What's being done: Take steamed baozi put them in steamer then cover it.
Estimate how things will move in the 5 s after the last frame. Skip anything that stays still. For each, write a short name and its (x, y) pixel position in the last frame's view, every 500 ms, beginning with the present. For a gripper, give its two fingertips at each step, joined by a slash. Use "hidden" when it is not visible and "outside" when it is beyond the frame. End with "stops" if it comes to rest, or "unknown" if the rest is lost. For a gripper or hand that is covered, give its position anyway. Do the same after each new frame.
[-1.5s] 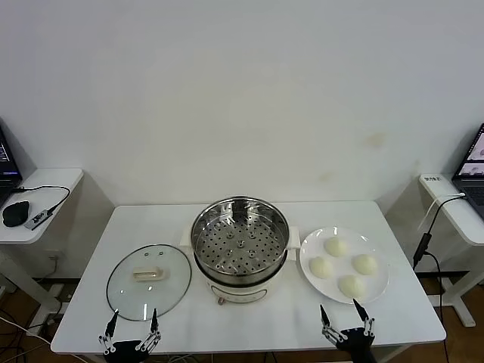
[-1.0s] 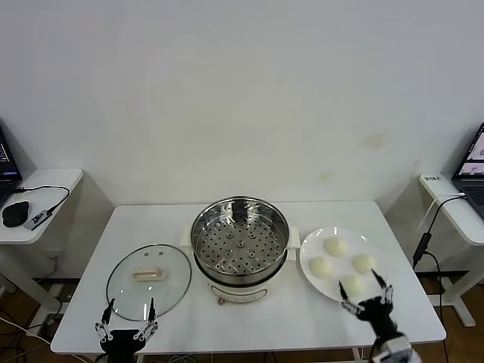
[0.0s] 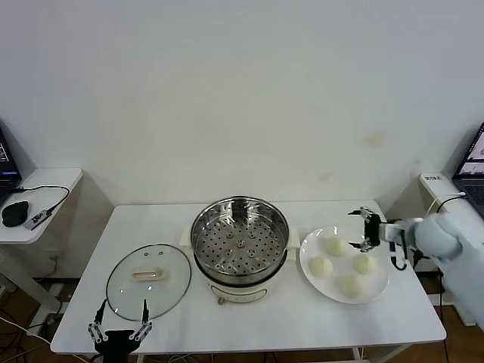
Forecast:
white baozi: (337, 247) (337, 247) (337, 247) (337, 246) (337, 239) (339, 223) (316, 189) (264, 194) (239, 216) (236, 219) (234, 219)
robot's left gripper: (107, 299)/(146, 299) (100, 298)/(140, 298) (96, 299)/(136, 298) (95, 298)/(136, 298) (96, 296)/(137, 296) (101, 291)/(141, 291) (102, 285)/(142, 286) (96, 289)/(136, 288) stops
robot's right gripper: (346, 219)/(348, 246) (339, 234)/(347, 258) (336, 234)/(344, 258) (335, 238)/(341, 257) (336, 236)/(341, 252) (339, 213)/(344, 231) (307, 175)/(313, 194) (252, 189)/(263, 206) (232, 211)/(248, 223) (229, 213)/(245, 223) (226, 206)/(249, 222)

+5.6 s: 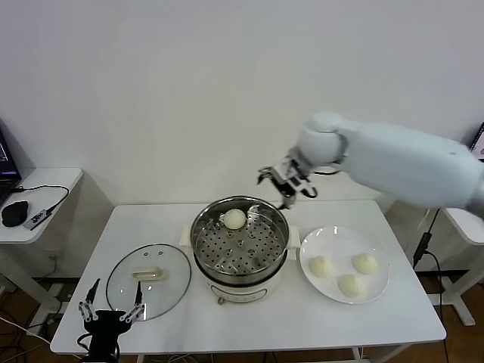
white baozi: (321, 267) (321, 267) (321, 267) (321, 267) (321, 267) (319, 260) (316, 220) (275, 198) (231, 222) (216, 236) (213, 240)
robot's left gripper: (100, 278)/(141, 280) (112, 272)/(151, 278) (112, 274)/(149, 280) (108, 276)/(146, 281) (108, 276)/(145, 282) (108, 275)/(146, 280) (110, 269)/(148, 275) (105, 269)/(143, 275) (102, 273)/(140, 278) stops
robot's right gripper: (274, 187)/(290, 213) (328, 218)/(339, 247) (331, 246)/(340, 273) (322, 253)/(330, 279) (318, 258)/(324, 278) (321, 252)/(326, 267) (317, 209)/(321, 226) (269, 190)/(272, 209) (227, 219)/(229, 237) (216, 229)/(217, 248) (221, 216)/(224, 243)

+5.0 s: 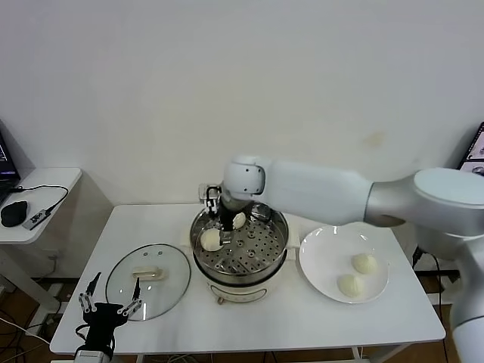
white baozi: (352, 286) (352, 286) (352, 286) (352, 286) (352, 286) (353, 283) (355, 275) (340, 238) (309, 201) (256, 221) (233, 253)
robot's right gripper: (221, 216)/(224, 243) (274, 201)/(285, 228) (338, 231)/(351, 260) (355, 262)/(368, 290) (354, 274)/(364, 301) (352, 278)/(359, 299) (355, 270)/(361, 288) (350, 227)/(355, 245) (307, 190)/(313, 208) (252, 214)/(262, 232) (229, 245)/(244, 259)

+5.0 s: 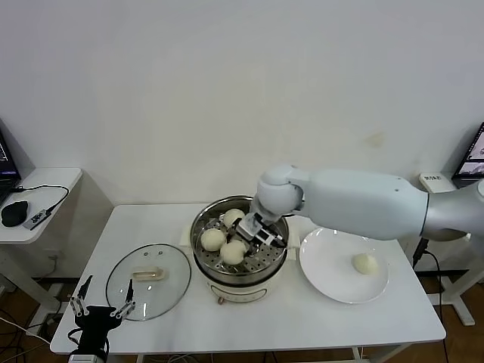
white baozi: (365, 264) (365, 264) (365, 264) (365, 264) (365, 264) (365, 264) (365, 264) (365, 264) (364, 256) (349, 226) (311, 206)
robot's left gripper: (92, 274)/(132, 278) (93, 274)/(133, 278) (94, 271)/(133, 275) (95, 268)/(134, 273) (100, 266)/(139, 272) (101, 270)/(139, 275) (99, 271)/(137, 276) (99, 272)/(138, 277) (99, 271)/(137, 276) stops
robot's right gripper: (229, 245)/(244, 259) (231, 253)/(248, 265) (232, 236)/(257, 254) (269, 203)/(287, 228) (336, 218)/(346, 246) (368, 245)/(377, 271) (368, 248)/(374, 274) (363, 252)/(368, 274) (366, 254)/(370, 271) (352, 221)/(356, 238) (302, 190)/(306, 210)

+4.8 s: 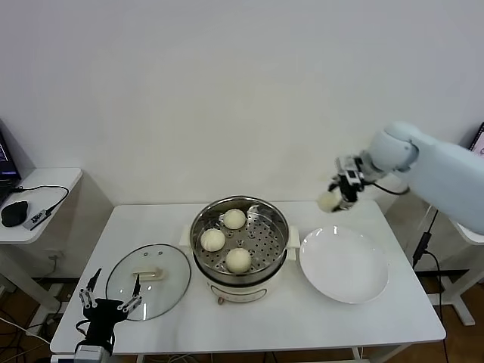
white baozi: (329, 201) (290, 212) (263, 222) (261, 230) (260, 236) stops
robot's left gripper: (101, 268)/(139, 273) (99, 269)/(137, 273) (99, 269)/(137, 273) (99, 269)/(137, 273) (98, 268)/(137, 272) (100, 270)/(138, 274) (101, 271)/(138, 276) (103, 264)/(130, 279) (127, 262)/(137, 281) (137, 256)/(144, 275) (141, 248)/(147, 267)
robot's right gripper: (330, 195)/(333, 214) (278, 194)/(280, 214) (266, 218)/(268, 237) (264, 227)/(265, 246) (264, 212)/(265, 239) (266, 188)/(257, 215) (294, 175)/(271, 196) (370, 204)/(339, 212) (409, 240)/(375, 240) (416, 256)/(382, 254) (413, 262)/(379, 260)

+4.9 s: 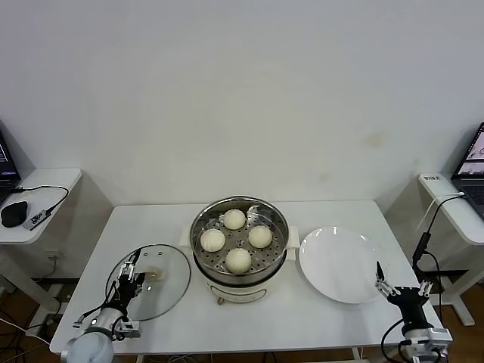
glass lid with cream handle: (149, 282) (149, 282) (141, 278) (127, 271) (116, 262) (133, 246) (174, 236) (213, 229) (237, 234) stops
robot's left gripper: (141, 249)/(147, 268) (139, 245)/(146, 263) (143, 251)/(147, 260) (140, 250)/(141, 252) (109, 235)/(109, 237) (118, 212)/(119, 214) (165, 204)/(165, 207) (204, 197)/(205, 200) (232, 202)/(232, 204) (238, 205)/(238, 207) (239, 203)/(241, 214)
robot's right gripper: (414, 261)/(380, 260) (406, 264)/(373, 262) (400, 264)/(368, 263) (396, 265)/(363, 265) (389, 265)/(357, 266) (387, 267)/(354, 269) (379, 266)/(347, 270) (376, 269)/(344, 273) (374, 270)/(342, 274) (372, 270)/(340, 276) (370, 271)/(339, 277)

